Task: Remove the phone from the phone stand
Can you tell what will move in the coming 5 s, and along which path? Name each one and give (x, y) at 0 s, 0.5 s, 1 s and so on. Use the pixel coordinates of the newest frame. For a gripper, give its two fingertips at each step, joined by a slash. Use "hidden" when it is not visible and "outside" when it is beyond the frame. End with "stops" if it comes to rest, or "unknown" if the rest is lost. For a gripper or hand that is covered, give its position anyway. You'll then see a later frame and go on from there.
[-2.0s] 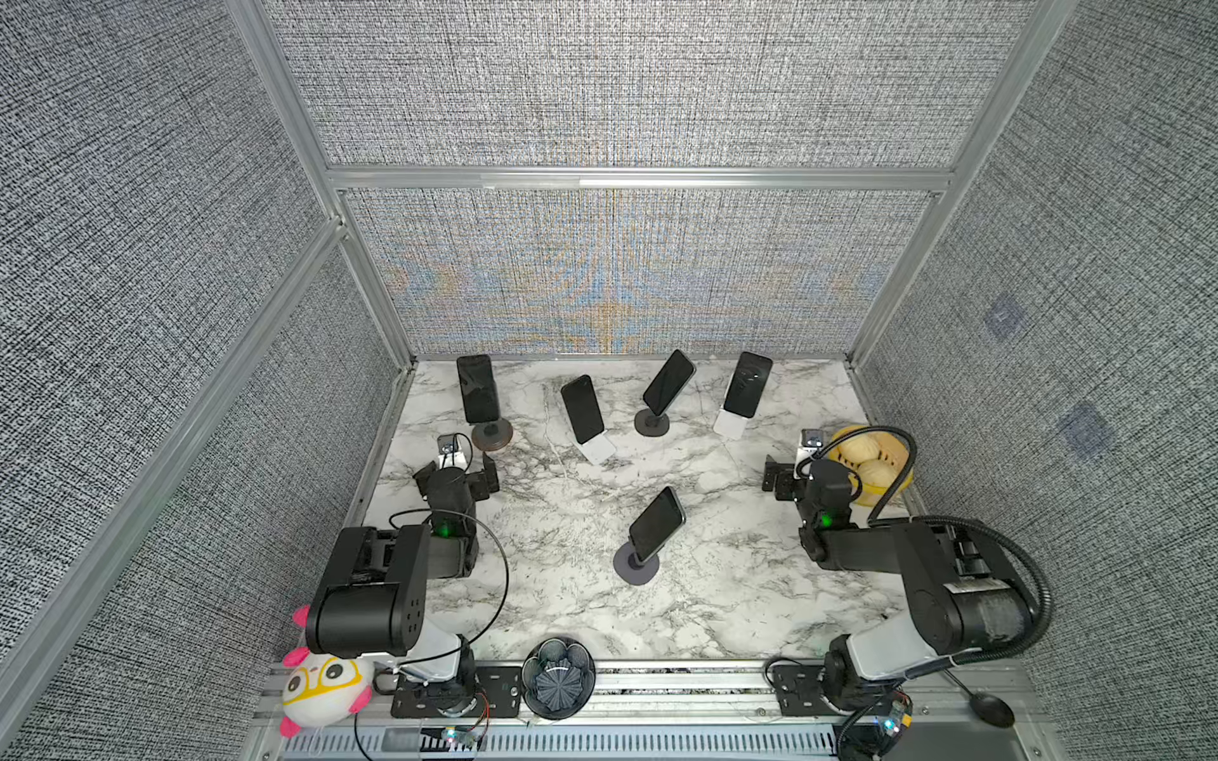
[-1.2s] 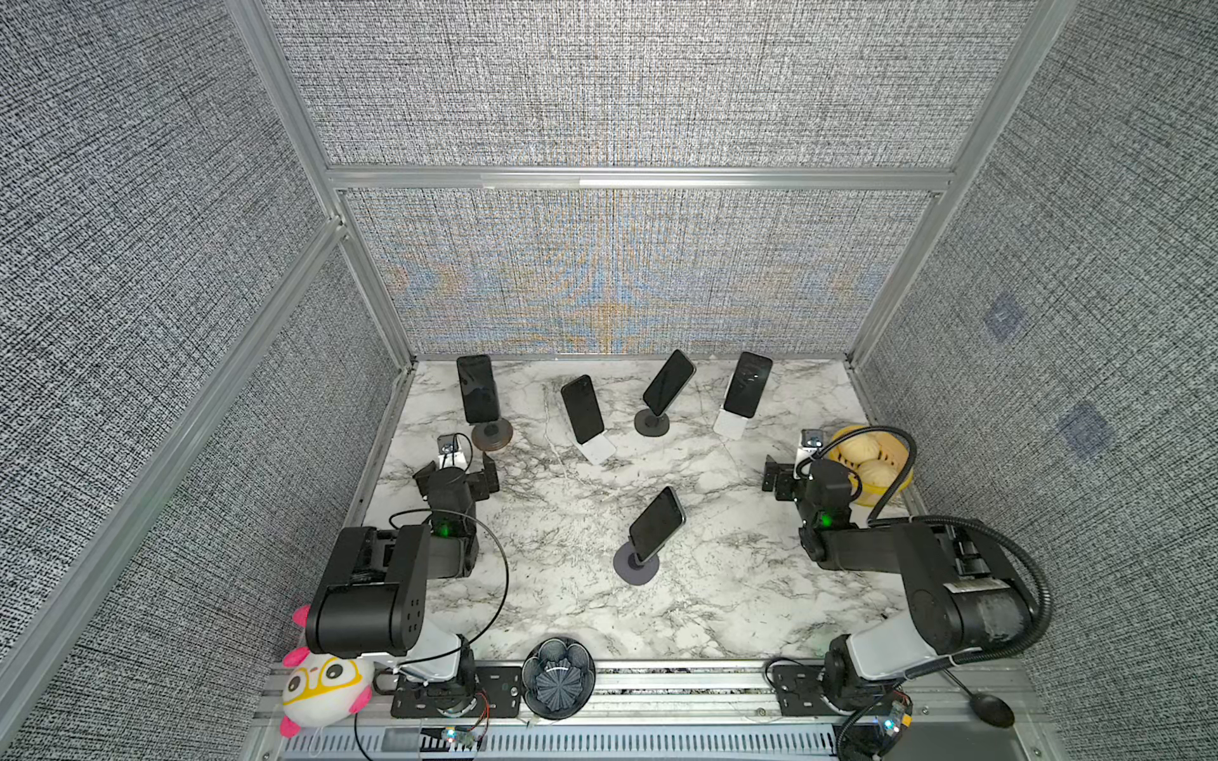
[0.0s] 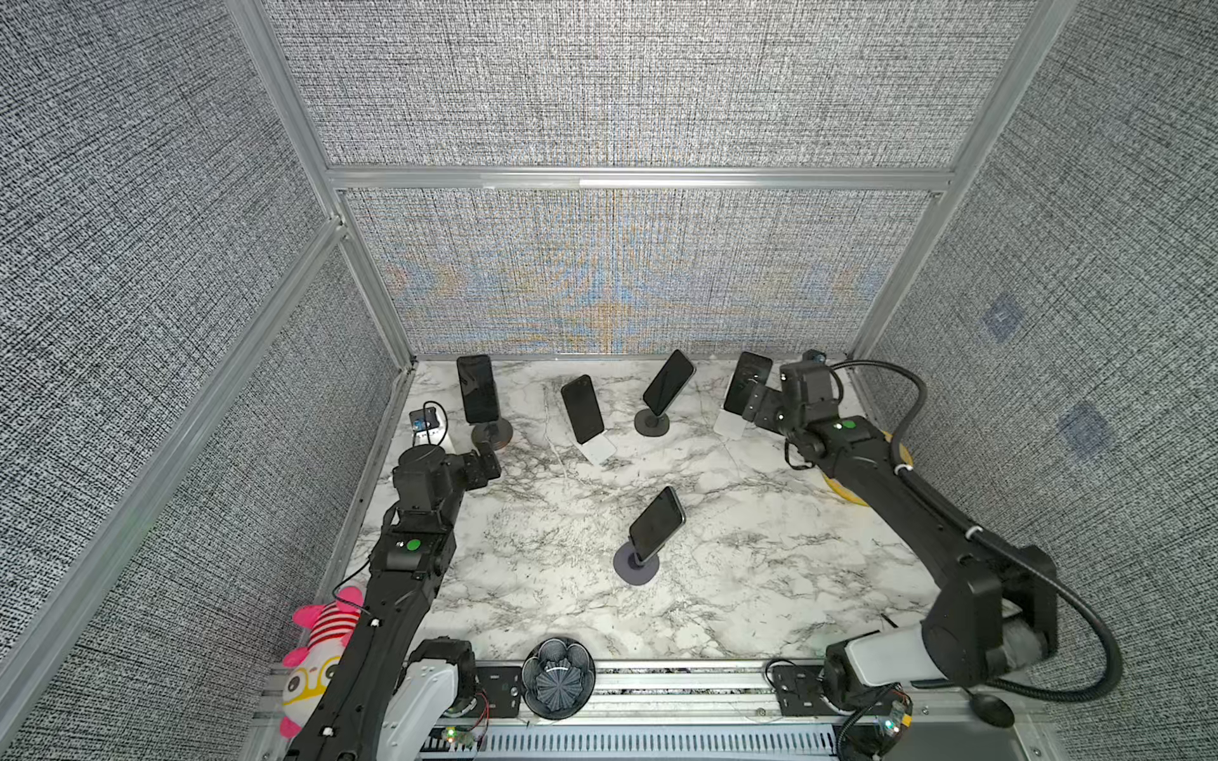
robot's left gripper: (437, 446)/(488, 435) (452, 456)/(500, 445) stops
robot's right gripper: (755, 398)/(800, 414) (733, 377)/(774, 394) (725, 376)/(766, 394) (729, 376)/(769, 393) (730, 378)/(769, 393) (732, 373)/(772, 386) (735, 370)/(773, 382) (737, 370)/(772, 382) (738, 370)/(768, 381) (740, 365)/(771, 375) (741, 361)/(773, 369)

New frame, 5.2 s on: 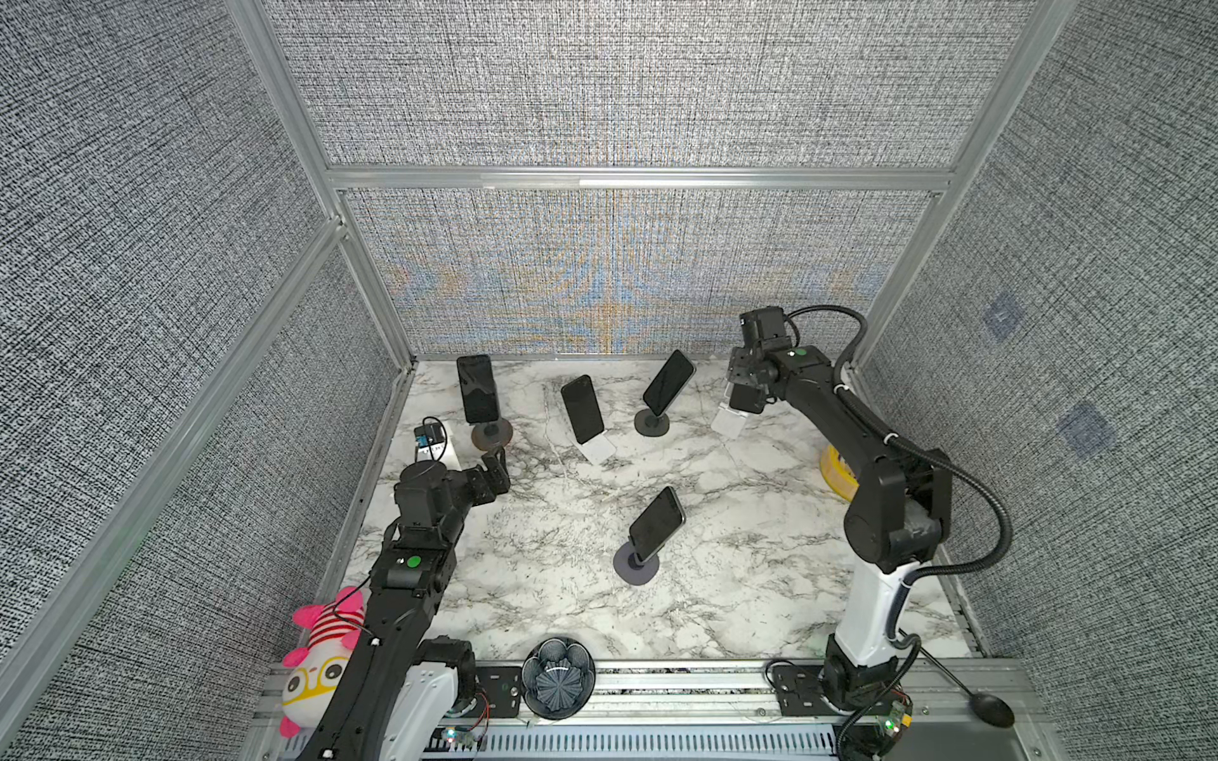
black smartphone: (752, 379) (759, 453) (748, 522) (739, 544) stops
robot's left gripper: (456, 460)/(501, 449) (460, 461)/(504, 449) (459, 459)/(504, 448) (459, 459)/(504, 448) (459, 461)/(504, 449) (458, 461)/(503, 450) (473, 461)/(517, 452) (534, 452)/(577, 464) (600, 474)/(629, 509) (636, 491)/(655, 536) (649, 493)/(666, 539)
robot's right gripper: (740, 365)/(773, 372) (743, 442)/(779, 442) (729, 527)/(763, 526) (723, 535)/(756, 533) (723, 540)/(757, 538) (719, 545)/(764, 542) (713, 534)/(759, 531) (712, 519)/(758, 522) (719, 487)/(760, 503) stops

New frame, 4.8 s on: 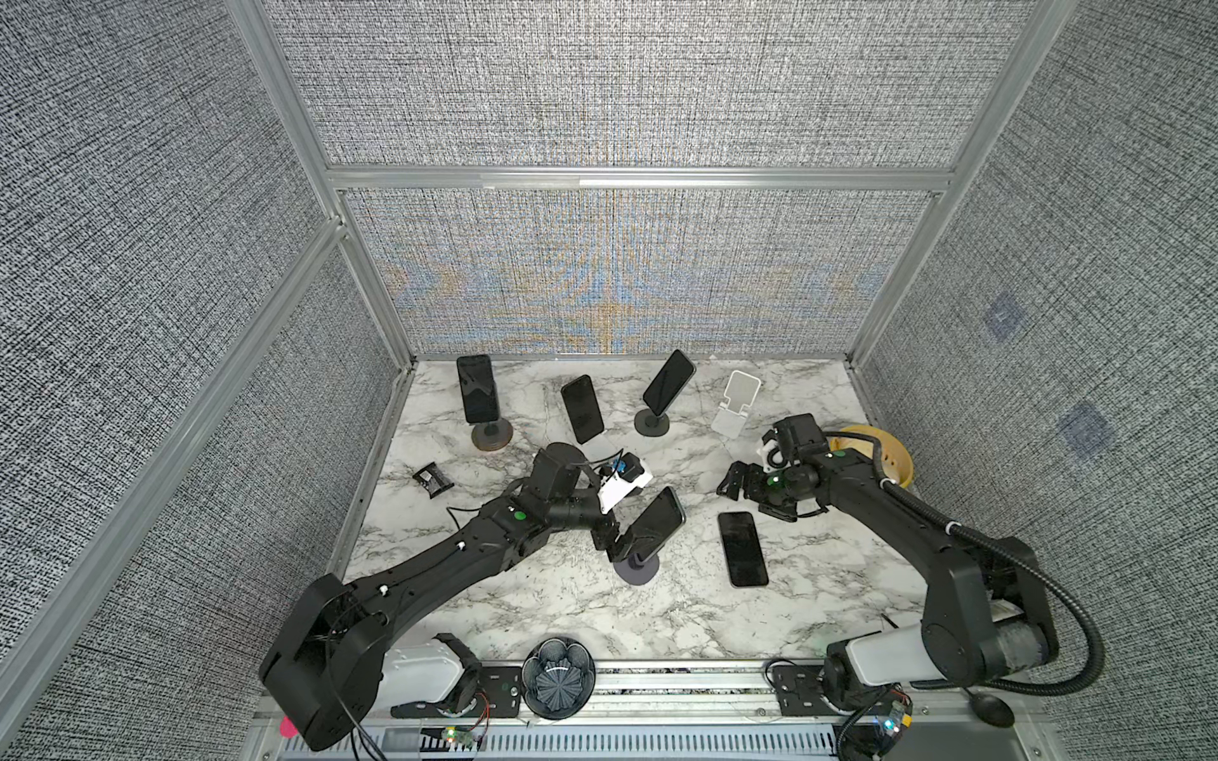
black smartphone: (657, 523) (657, 523) (657, 523) (657, 523) (653, 521) (649, 514) (619, 497) (563, 504) (560, 502) (573, 501) (597, 499)
purple-gray round-base phone stand: (639, 552) (639, 552) (639, 552) (639, 552) (639, 552) (639, 552) (639, 552) (639, 552) (645, 548) (717, 500) (784, 452)
robot's left gripper: (642, 492)/(661, 538) (656, 496)/(673, 541) (658, 497)/(677, 542) (660, 498)/(678, 538) (660, 501)/(674, 534) (657, 491)/(673, 526) (610, 473)/(640, 496) (548, 489)/(584, 490) (541, 494)/(577, 488) (552, 490)/(587, 482) (583, 494)/(618, 486)
robot's right gripper: (718, 492)/(757, 508) (717, 493)/(755, 509) (720, 494)/(758, 509) (720, 495)/(758, 511) (720, 496)/(758, 511) (718, 497)/(755, 508) (678, 525)/(702, 521) (646, 529)/(663, 525) (656, 532)/(657, 532) (702, 489)/(703, 489) (804, 424)/(805, 424)

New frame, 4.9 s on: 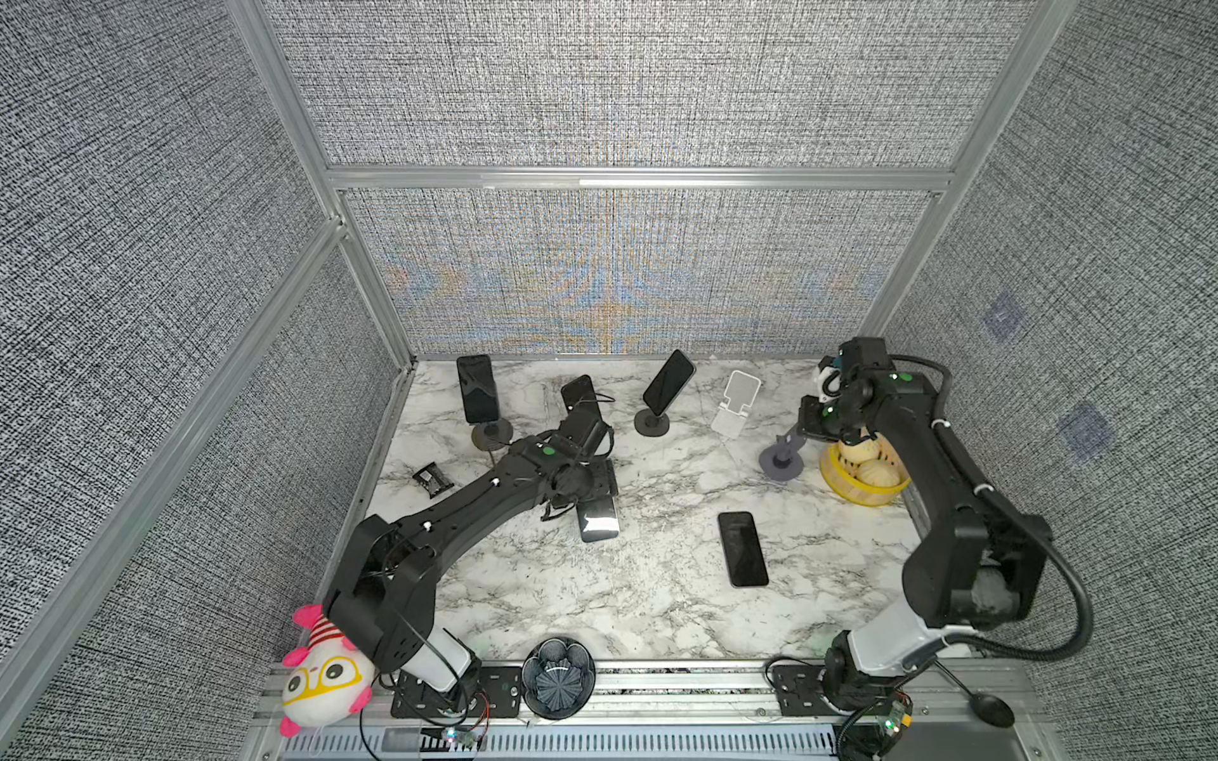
black smartphone: (596, 498) (609, 506) (620, 510) (657, 524) (686, 551) (695, 559) stops
purple-gray round-base phone stand: (784, 455) (783, 438) (782, 428) stops
robot's left gripper: (577, 493)/(612, 485) (596, 501)/(631, 494) (603, 503)/(638, 497) (636, 516)/(671, 511) (670, 545)/(706, 542) (676, 549)/(712, 546) (676, 550)/(712, 546) (674, 552)/(717, 548) (667, 553)/(701, 549) (665, 563)/(670, 562) (680, 566)/(683, 566)
robot's right gripper: (800, 431)/(802, 431) (805, 404)/(807, 404) (799, 402)/(814, 408) (804, 395)/(845, 409) (790, 411)/(836, 421) (790, 413)/(836, 423) (789, 413)/(835, 421) (793, 412)/(840, 419) stops

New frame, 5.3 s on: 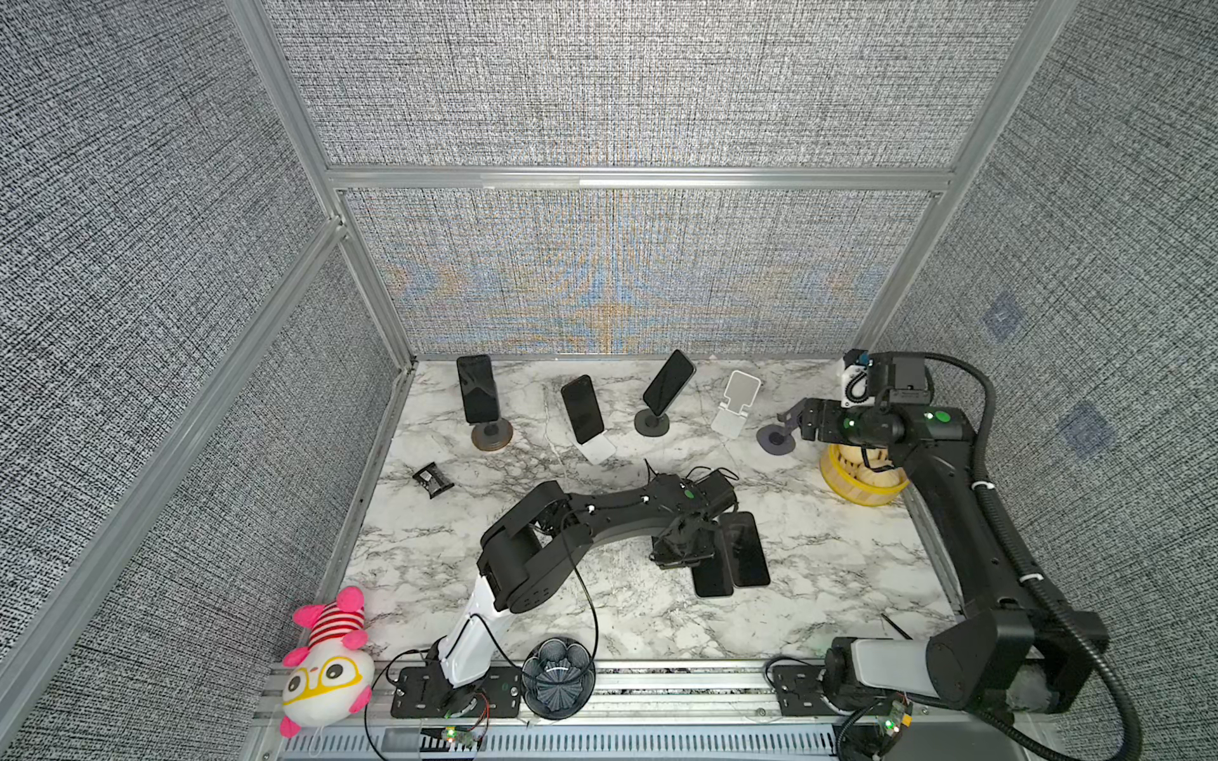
robot's left gripper: (685, 565)/(689, 564) (665, 554)/(689, 552) (652, 492)/(683, 494) (624, 439)/(658, 446) (586, 452)/(630, 460) (602, 422)/(647, 434) (586, 441)/(631, 452) (583, 442)/(630, 451) (583, 441)/(629, 451) (582, 441)/(628, 450) (594, 431)/(639, 447)
robot's right gripper: (799, 419)/(847, 424) (797, 420)/(844, 426) (781, 433)/(824, 440) (712, 464)/(742, 471) (677, 432)/(692, 436) (680, 403)/(695, 407) (674, 440)/(675, 440) (665, 432)/(666, 432) (658, 428)/(659, 428) stops

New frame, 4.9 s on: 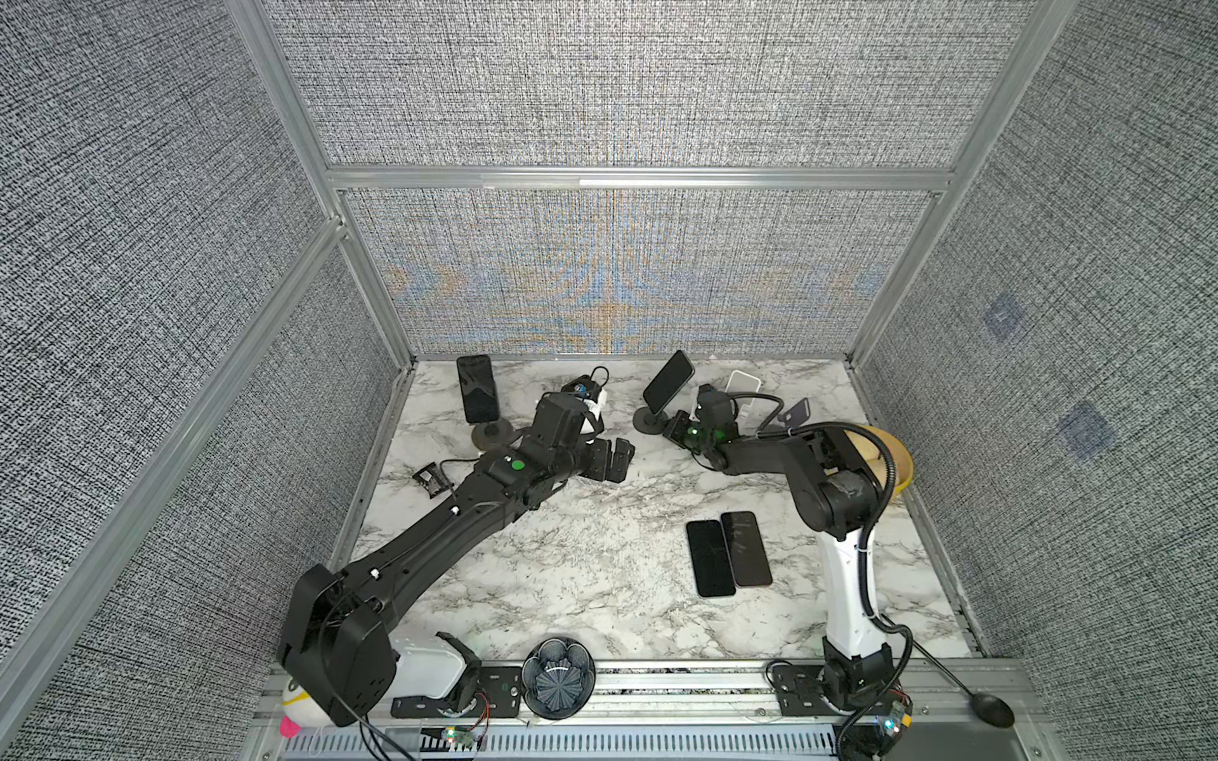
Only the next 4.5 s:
robot's left gripper: (586, 439)/(633, 451) (624, 384)/(662, 409) (649, 362)/(677, 388) (654, 358)/(678, 385) (661, 358)/(684, 384) stops
robot's right gripper: (662, 423)/(662, 424) (666, 436)/(670, 439) (663, 448)/(675, 455) (674, 459)/(688, 465) (682, 461)/(698, 466) (685, 462)/(702, 467) (691, 463)/(707, 468) stops

